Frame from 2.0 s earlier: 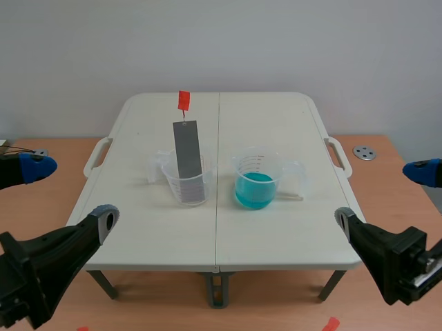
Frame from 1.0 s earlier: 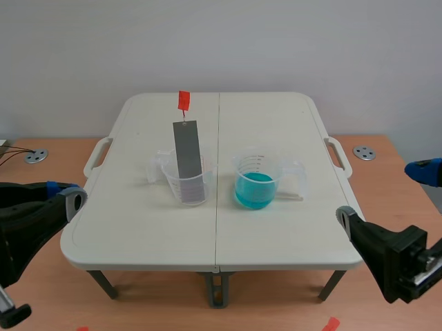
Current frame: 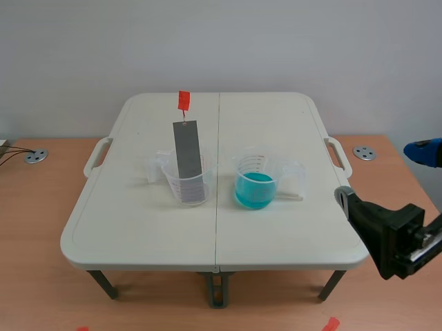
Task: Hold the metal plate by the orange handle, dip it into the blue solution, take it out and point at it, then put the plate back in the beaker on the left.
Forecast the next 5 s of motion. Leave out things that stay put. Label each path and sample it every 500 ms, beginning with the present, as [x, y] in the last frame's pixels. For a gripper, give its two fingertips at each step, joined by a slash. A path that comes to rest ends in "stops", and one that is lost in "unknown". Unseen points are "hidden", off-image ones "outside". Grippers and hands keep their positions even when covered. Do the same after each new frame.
robot's right gripper: [351, 189]/[416, 151] [332, 163]/[392, 130] [312, 131]/[368, 105] [286, 105]/[335, 88] [253, 100]/[297, 88] [220, 101]/[261, 90] [182, 98]/[223, 88] [169, 97]/[211, 89] [154, 101]/[196, 90] [166, 101]/[189, 94] [176, 99]/[185, 97]

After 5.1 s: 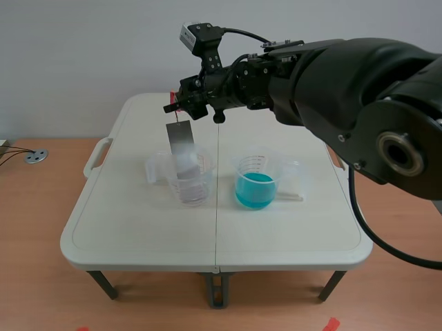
metal plate with orange handle: [184, 157] [182, 157] [178, 151] [168, 122] [192, 88] [258, 63] [277, 61] [288, 62] [283, 67] [279, 73] [277, 76]
robot's left gripper: outside outside outside outside outside outside [5, 210]/[5, 210] [118, 146]/[118, 146] [202, 159]/[202, 159] [219, 141]/[219, 141] [234, 139]/[234, 139]
robot's right gripper: [179, 98]/[182, 97] [182, 91]/[182, 91] [164, 100]/[164, 100] [167, 68]/[167, 68] [201, 21]/[201, 21] outside outside outside outside [313, 1]/[313, 1] [310, 3]/[310, 3]

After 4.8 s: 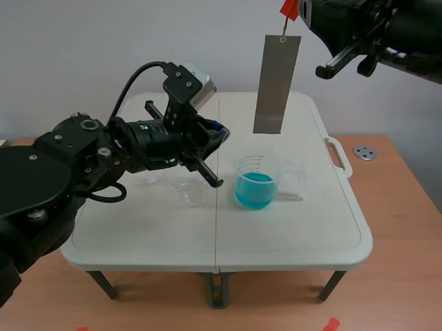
metal plate with orange handle: [276, 76] [277, 77] [278, 91] [268, 114] [256, 144] [257, 155] [258, 157] [258, 157] [258, 157] [258, 157] [256, 151]
robot's left gripper: [227, 137]/[227, 137] [241, 143]/[241, 143] [218, 139]/[218, 139] [76, 157]/[76, 157] outside outside outside outside outside outside outside
robot's right gripper: [310, 3]/[310, 3] [310, 3]/[310, 3] [305, 24]/[305, 24] [294, 62]/[294, 62] [275, 94]/[275, 94] [275, 110]/[275, 110] [275, 112]/[275, 112] [275, 111]/[275, 111] [275, 112]/[275, 112] [275, 112]/[275, 112] [272, 109]/[272, 109]

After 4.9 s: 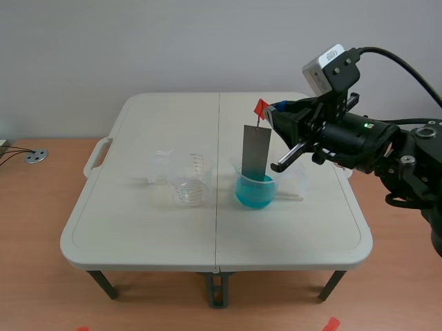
metal plate with orange handle: [255, 157] [260, 128] [265, 108] [266, 93] [265, 85] [266, 83] [265, 83] [265, 83] [264, 83] [252, 63] [230, 44]
robot's left gripper: outside outside outside outside [91, 207]/[91, 207] [187, 163]/[187, 163] [224, 145]/[224, 145] [223, 146]/[223, 146] [166, 145]/[166, 145] [32, 218]/[32, 218] outside
robot's right gripper: [273, 110]/[273, 110] [285, 75]/[285, 75] [295, 44]/[295, 44] [300, 23]/[300, 23] [297, 13]/[298, 13] [296, 6]/[297, 6] [296, 7]/[297, 6] [296, 7]/[297, 6] [296, 7]/[297, 7] outside outside

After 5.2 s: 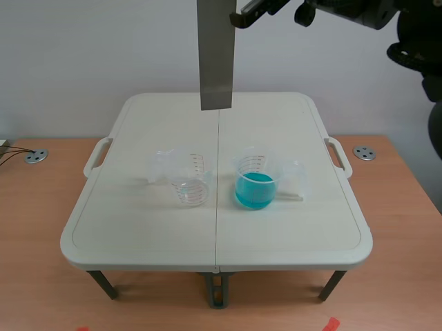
metal plate with orange handle: [215, 38] [190, 54] [186, 75] [177, 91] [178, 111] [179, 131] [180, 148] [182, 152] [183, 156] [191, 154] [194, 155]
robot's right gripper: outside outside [200, 5]/[200, 5] [187, 25]/[187, 25] [181, 38]/[181, 38] [185, 74]/[185, 74] [185, 101]/[185, 101] [176, 111]/[176, 111] [174, 111]/[179, 107] [184, 117]/[200, 105] [182, 119]/[224, 93]

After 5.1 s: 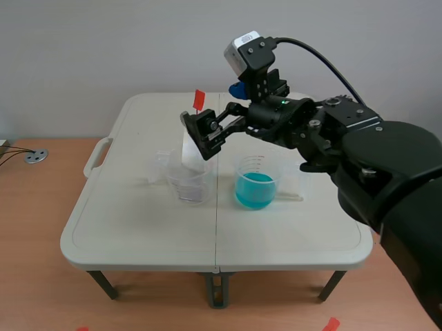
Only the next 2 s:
robot's left gripper: outside outside [31, 171]/[104, 210] [44, 150]/[116, 189] [44, 148]/[116, 187]
robot's right gripper: [192, 115]/[236, 92] [263, 119]/[315, 96] [301, 152]/[361, 123] [301, 193]/[365, 159] [301, 198]/[365, 163]

